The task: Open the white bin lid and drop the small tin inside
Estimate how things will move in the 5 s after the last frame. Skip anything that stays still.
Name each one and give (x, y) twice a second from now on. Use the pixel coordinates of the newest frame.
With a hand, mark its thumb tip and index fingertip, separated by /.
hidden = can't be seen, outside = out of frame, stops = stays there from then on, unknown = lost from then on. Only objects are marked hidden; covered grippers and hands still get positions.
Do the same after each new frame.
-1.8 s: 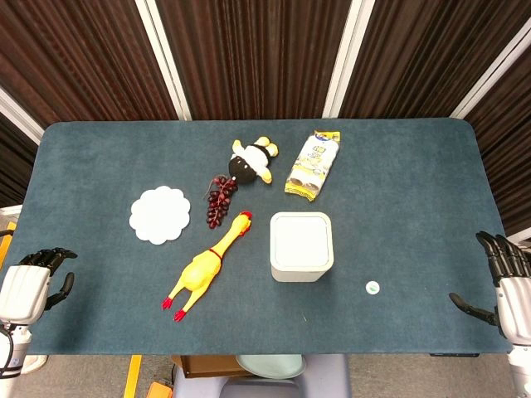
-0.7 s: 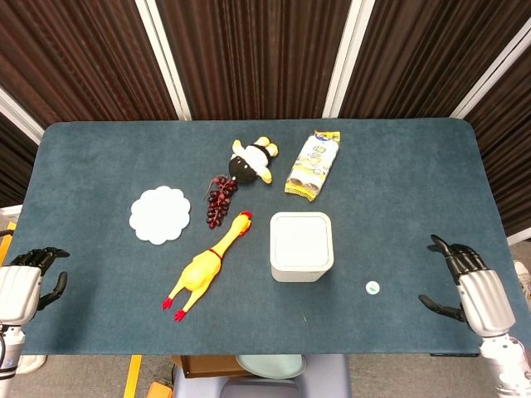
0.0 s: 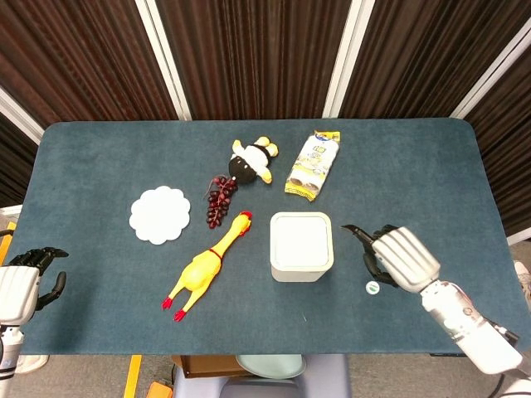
white bin lid: (301, 240) (301, 240) (301, 240) (301, 240) (301, 240) (301, 240) (301, 240) (301, 239) (302, 228) (303, 214) (303, 214)
right robot hand: (366, 255)/(343, 226) (348, 260)/(326, 236) (335, 264)/(314, 244) (335, 266)/(314, 246) (336, 268)/(314, 249) (335, 270)/(314, 251) (335, 270)/(314, 250) (338, 267)/(317, 247) (373, 264)/(352, 240) (420, 274)/(408, 240) (421, 294)/(421, 257)

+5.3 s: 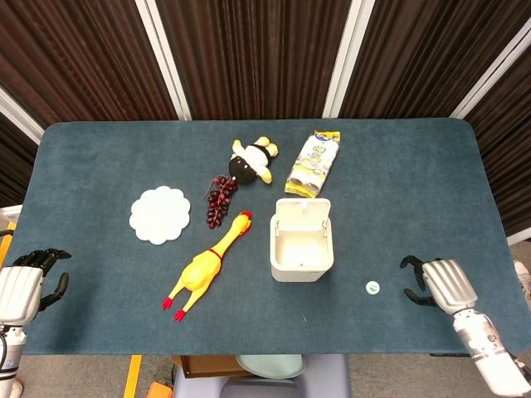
small round white and green tin: (373, 288) (373, 288) (373, 288) (373, 288) (373, 288) (377, 283) (390, 272) (373, 260) (330, 249) hidden hidden
left robot hand: (66, 274)/(71, 256) (64, 273)/(69, 255) (60, 272)/(65, 254) (57, 271)/(62, 253) (56, 271)/(61, 253) (55, 271)/(60, 253) (57, 272)/(62, 253) stops
right robot hand: (405, 290)/(402, 265) (395, 295)/(388, 269) (386, 298)/(379, 274) (377, 297)/(372, 278) (373, 297)/(369, 280) (376, 292)/(374, 275) (388, 281)/(388, 264) (372, 269)/(369, 247) (333, 258)/(325, 229) (348, 250)/(341, 206) (428, 265)/(434, 222)

